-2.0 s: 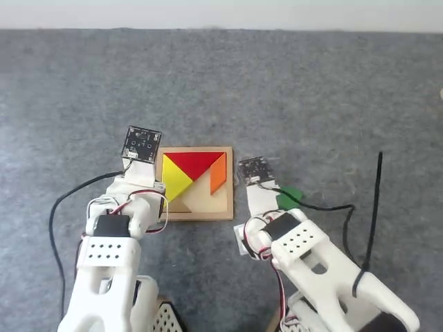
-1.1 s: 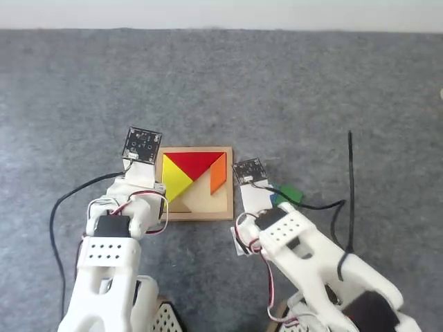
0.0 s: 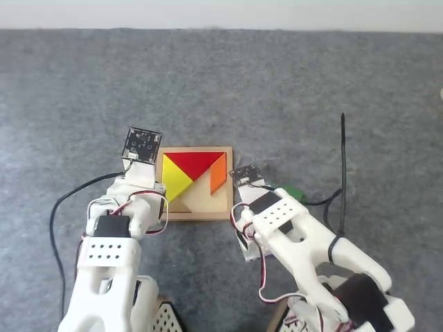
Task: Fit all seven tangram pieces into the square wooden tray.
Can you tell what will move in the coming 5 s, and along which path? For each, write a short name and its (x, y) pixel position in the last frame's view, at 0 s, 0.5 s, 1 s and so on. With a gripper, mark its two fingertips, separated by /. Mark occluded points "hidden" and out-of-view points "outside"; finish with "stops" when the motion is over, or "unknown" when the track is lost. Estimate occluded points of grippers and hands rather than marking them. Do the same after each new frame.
purple triangle piece: hidden hidden hidden (264, 246) hidden hidden hidden hidden (226, 203) stops
left gripper: (151, 206)/(143, 205) (151, 206)/(143, 205) (151, 206)/(143, 205) (151, 206)/(143, 205) (145, 206)/(137, 205) (145, 206)/(137, 205) (142, 206)/(134, 205) stops
right gripper: (259, 255)/(278, 246) (259, 255)/(276, 244) (259, 254)/(274, 244) (258, 250)/(271, 240) (221, 211)/(234, 202) (215, 216)/(226, 204) (223, 218)/(233, 204) (232, 219)/(238, 202) (242, 217)/(237, 194) (240, 217)/(235, 194) (239, 218)/(233, 193)

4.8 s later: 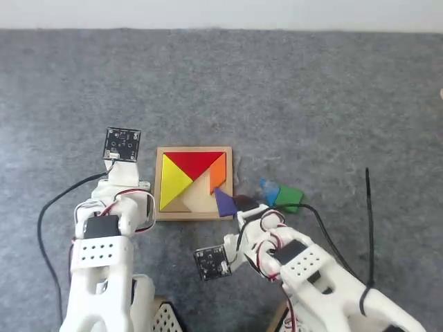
purple triangle piece: (226, 203) (226, 203) (225, 203) (223, 199) (222, 198) stops
left gripper: (140, 206)/(132, 205) (140, 206)/(132, 205) (140, 206)/(132, 205) (140, 206)/(132, 205) (140, 206)/(132, 205) (140, 206)/(132, 205) (140, 206)/(132, 205) (140, 206)/(132, 205) (140, 206)/(132, 205) (140, 206)/(132, 205) (177, 201)/(153, 199)
right gripper: (239, 218)/(233, 198) (239, 217)/(233, 185) (237, 216)/(231, 185) (234, 212)/(229, 181) (235, 211)/(230, 183) (235, 212)/(230, 193) (235, 212)/(233, 200) (236, 210)/(235, 197) (240, 210)/(242, 197) (242, 206)/(245, 189) (244, 211)/(251, 195)

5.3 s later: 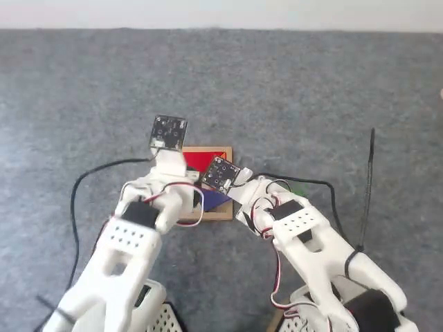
purple triangle piece: (212, 199) (210, 199) (210, 199) hidden hidden hidden hidden hidden (224, 196) stops
left gripper: (195, 199)/(166, 196) (173, 193)/(153, 192) (131, 192)/(117, 194) (109, 187)/(97, 191) stops
right gripper: (245, 210)/(253, 194) (258, 211)/(268, 197) (223, 210)/(230, 196) (205, 211)/(211, 197) (206, 208)/(211, 194) (209, 202)/(214, 188) (210, 199)/(215, 185) (217, 198)/(221, 183) (230, 204)/(229, 183) (235, 206)/(233, 172) (233, 206)/(225, 165)

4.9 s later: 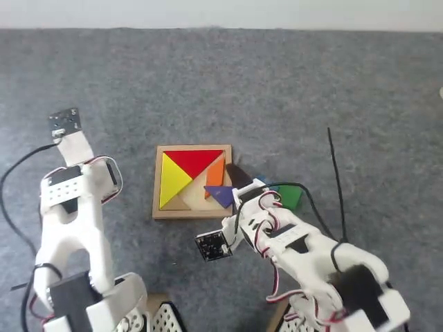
purple triangle piece: (223, 194) (223, 194) (223, 194) (223, 194) (222, 194) (222, 194) (221, 194) (221, 188) (217, 177) (208, 164) (200, 150)
right gripper: (233, 206)/(226, 165) (233, 208)/(222, 167) (234, 209)/(223, 172) (235, 211)/(226, 177) (235, 210)/(228, 181) (235, 208)/(229, 185) (235, 206)/(230, 190) (234, 198)/(230, 185) (227, 188)/(226, 176) (217, 176)/(219, 166) (208, 164)/(211, 156)

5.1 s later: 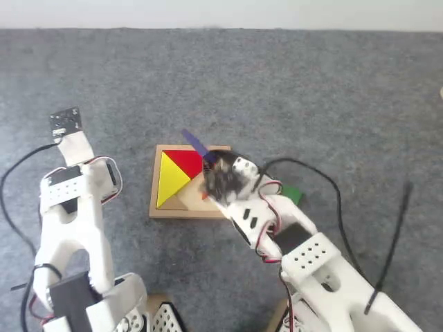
purple triangle piece: (199, 147) (198, 161) (197, 174) (200, 175) (205, 173) (210, 178) (216, 182) (218, 186) (216, 189) (214, 195) (212, 201)
right gripper: (206, 161)/(210, 154) (200, 176)/(206, 170) (195, 190)/(203, 186) (193, 195)/(201, 186) (192, 198)/(201, 182) (195, 202)/(204, 186) (197, 206)/(208, 190) (205, 204)/(219, 191) (224, 193)/(239, 187) (224, 193)/(236, 190) (224, 193)/(233, 193)

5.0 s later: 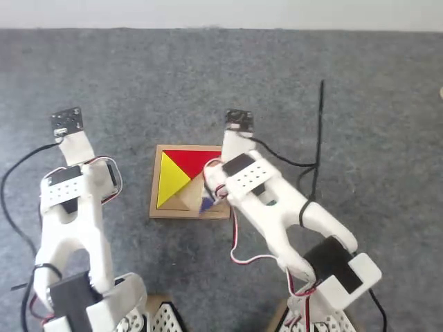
purple triangle piece: (212, 201) hidden hidden hidden hidden hidden (212, 201) (212, 201) (219, 201) stops
orange parallelogram piece: hidden hidden hidden hidden hidden hidden (210, 178) hidden (223, 174) stops
small tan triangle piece: (174, 204) (174, 204) (174, 204) (174, 204) (174, 204) (174, 204) (174, 204) (174, 204) (180, 205) stops
right gripper: (224, 193)/(233, 193) (213, 195)/(222, 195) (202, 197)/(211, 197) (206, 205)/(214, 203) (208, 204)/(216, 201) (209, 201)/(217, 198) (203, 183)/(212, 181) (199, 186)/(207, 184) (210, 179)/(218, 177) (225, 176)/(233, 174) (259, 197)/(267, 195)

